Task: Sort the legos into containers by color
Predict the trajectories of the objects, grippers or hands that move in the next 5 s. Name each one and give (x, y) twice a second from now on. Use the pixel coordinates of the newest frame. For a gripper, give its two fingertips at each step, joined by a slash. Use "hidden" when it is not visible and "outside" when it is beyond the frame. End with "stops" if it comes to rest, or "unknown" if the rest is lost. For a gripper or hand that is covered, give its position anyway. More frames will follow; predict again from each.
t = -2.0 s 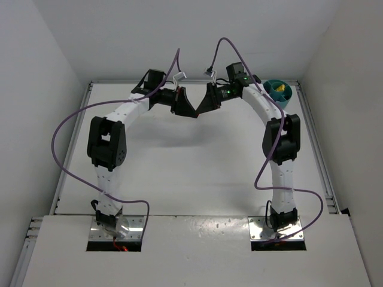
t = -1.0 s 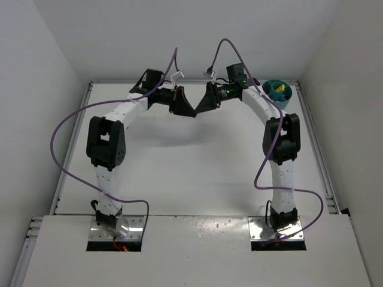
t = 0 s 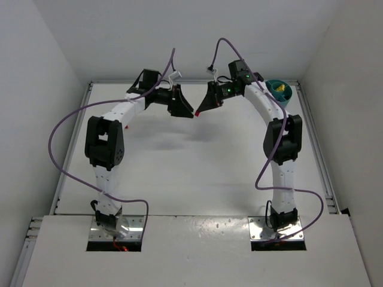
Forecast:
small red lego brick: (197, 114) (246, 80) hidden hidden (265, 92) (265, 92) (265, 92) (265, 92) hidden hidden hidden
small red lego brick: (125, 126) (125, 126) (125, 126) (125, 126) (125, 126) (125, 126) (125, 126) (125, 126) (125, 126) hidden (170, 90)
robot's left gripper: (193, 110)/(193, 116) (155, 97)/(170, 100) (136, 96)/(154, 96) (133, 96)/(152, 97) (130, 98)/(150, 99) (112, 107)/(122, 111) (113, 117)/(115, 121) (124, 118)/(124, 126) (129, 126)/(128, 130) (138, 122)/(139, 124) (168, 81)/(169, 81)
robot's right gripper: (198, 111)/(199, 110) (247, 77)/(248, 77) (261, 82)/(262, 82) (266, 81)/(267, 81) (264, 81)/(271, 81) (251, 90)/(257, 89) (242, 95)/(247, 94) (242, 95)/(252, 92) (242, 97)/(253, 94) (224, 106)/(231, 106) (198, 94)/(201, 95)

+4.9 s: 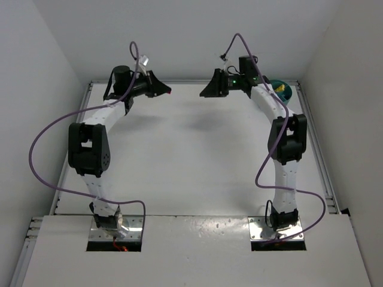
small red lego brick: (169, 91) (171, 82) (176, 89) (177, 91) (177, 93) (178, 93) hidden hidden hidden hidden (184, 92)
robot's left gripper: (169, 89)/(170, 89) (171, 80)/(172, 79) (176, 86)/(176, 85) (177, 91)/(177, 89) (178, 90)/(178, 89) (180, 90)/(180, 88) (180, 90)/(180, 88) (179, 90)/(180, 88) (179, 90)/(179, 88) (178, 91)/(178, 90) (170, 101)/(174, 87)
robot's right gripper: (201, 95)/(205, 96) (186, 91)/(187, 92) (177, 97)/(179, 100) (176, 95)/(178, 98) (176, 96)/(178, 99) (176, 94)/(177, 96) (176, 94)/(177, 96) (176, 95)/(177, 97) (176, 95)/(177, 97) (177, 95)/(178, 96) (183, 95)/(183, 95)

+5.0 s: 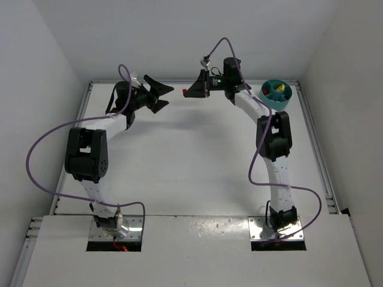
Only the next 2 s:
small red lego brick: (184, 92) hidden hidden hidden (267, 91)
robot's left gripper: (168, 101)/(173, 88) (146, 90)/(160, 83) (143, 88)/(158, 82) stops
robot's right gripper: (185, 95)/(185, 95) (244, 86)/(245, 86) (263, 88)/(265, 88) (268, 90)/(269, 90) (262, 88)/(272, 86)

